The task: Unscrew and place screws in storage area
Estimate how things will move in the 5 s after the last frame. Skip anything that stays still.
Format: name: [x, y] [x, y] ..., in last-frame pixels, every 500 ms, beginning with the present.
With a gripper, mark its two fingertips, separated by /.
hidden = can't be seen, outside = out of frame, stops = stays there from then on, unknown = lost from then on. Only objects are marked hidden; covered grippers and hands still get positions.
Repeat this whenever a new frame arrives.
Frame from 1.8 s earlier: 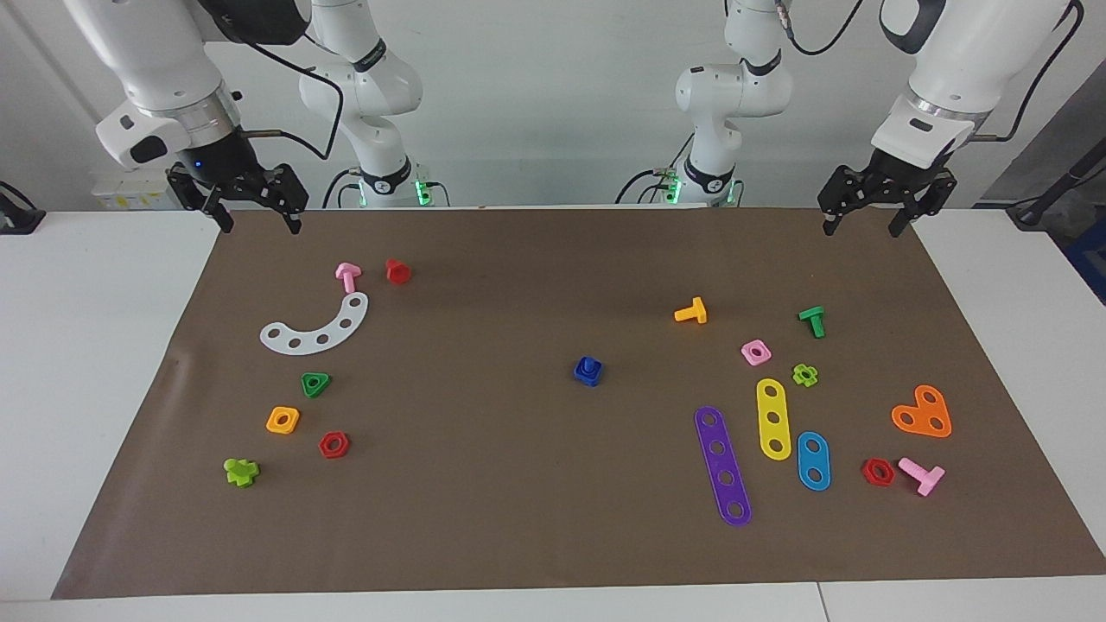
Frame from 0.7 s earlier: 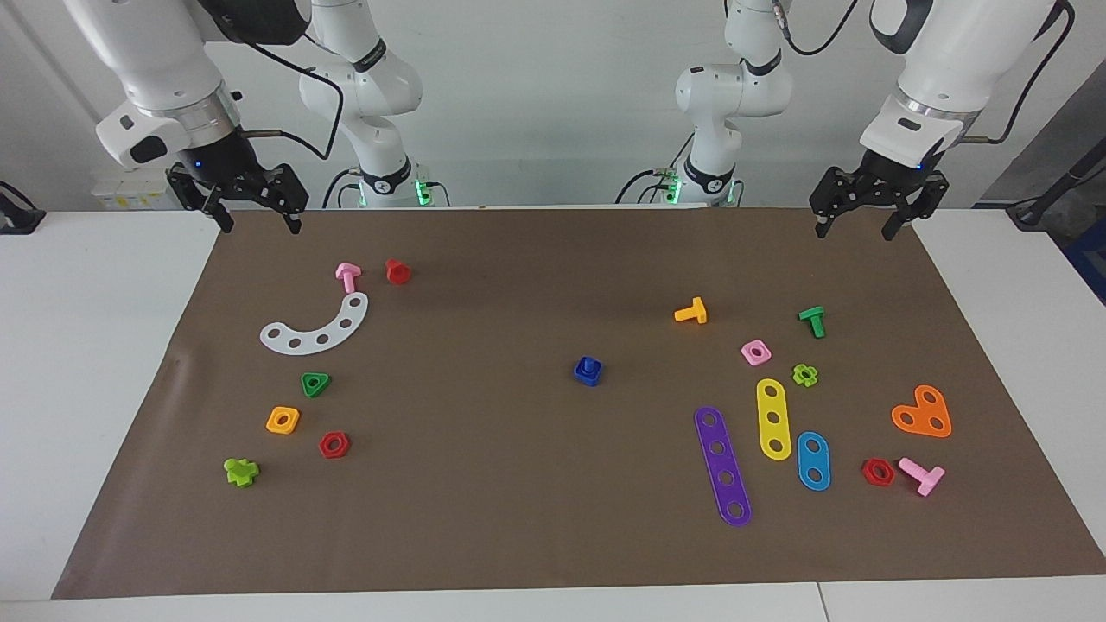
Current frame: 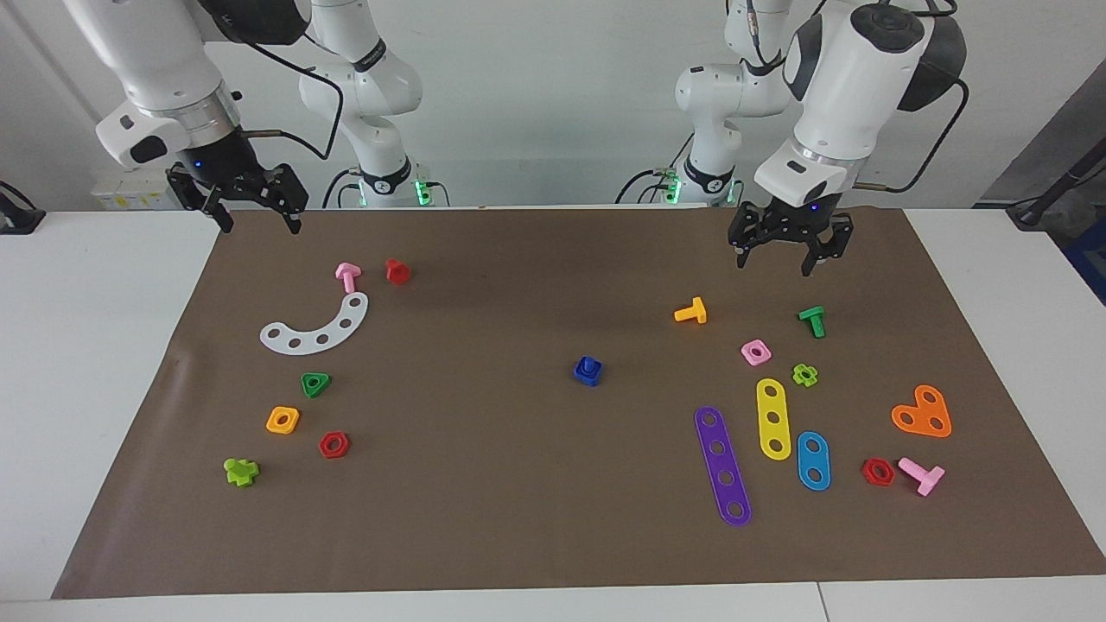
robot's left gripper: [747, 263]/[807, 270] [685, 296]/[740, 304] [647, 319]/[700, 328] [604, 324]/[654, 335] [578, 340]/[626, 351] [567, 352]/[612, 362] [570, 359]/[608, 368] [571, 363]/[607, 372] [577, 367]/[599, 372] [578, 366]/[601, 371] [588, 352]/[612, 356]

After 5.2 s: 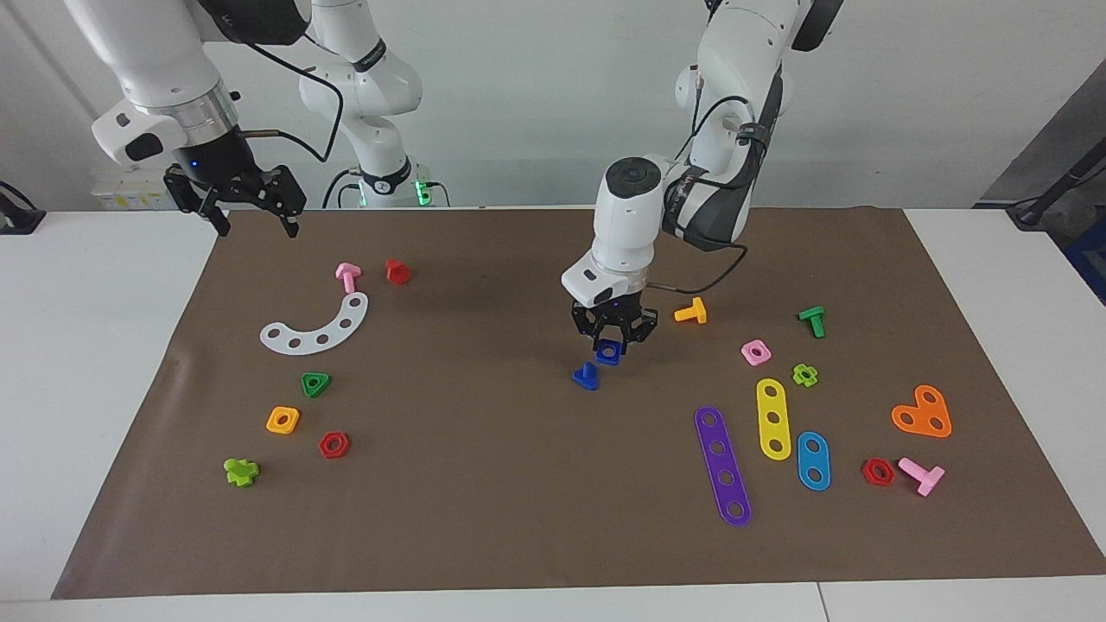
blue square nut: [608, 351] [641, 358] [684, 364] [703, 366] stops
blue screw: [586, 375] [586, 375] [586, 375] [586, 375] [586, 375] [586, 375] [586, 375] [585, 374] [583, 373] [465, 357] [359, 369]
robot's left gripper: [598, 349]/[622, 352] [653, 358]/[678, 360] [692, 364]/[716, 366] [695, 360]/[718, 363] [692, 357]/[738, 362] [732, 335]/[785, 341] [801, 280]/[861, 284] [840, 244]/[904, 251] [842, 237]/[907, 244] stops
robot's right gripper: [226, 231]/[290, 232] [268, 243]/[332, 244] [447, 322]/[503, 326] [557, 351]/[606, 356] [569, 370]/[609, 373] [569, 370]/[599, 372] [572, 371]/[594, 373] [575, 372]/[593, 373] [580, 372]/[590, 373] [481, 345]/[492, 346] [347, 366]/[358, 366]

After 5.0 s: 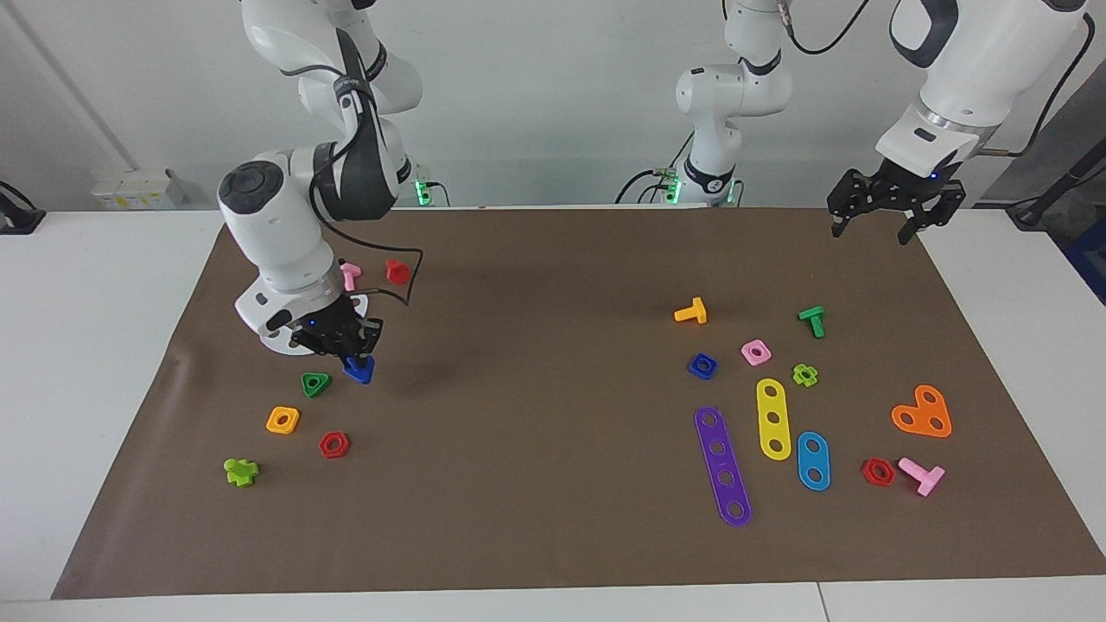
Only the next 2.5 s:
robot's right gripper: [350, 364]/[361, 363] [349, 374]/[359, 374] [349, 376]/[369, 376] [281, 338]/[335, 341] [232, 252]/[294, 258] [230, 242]/[291, 249]

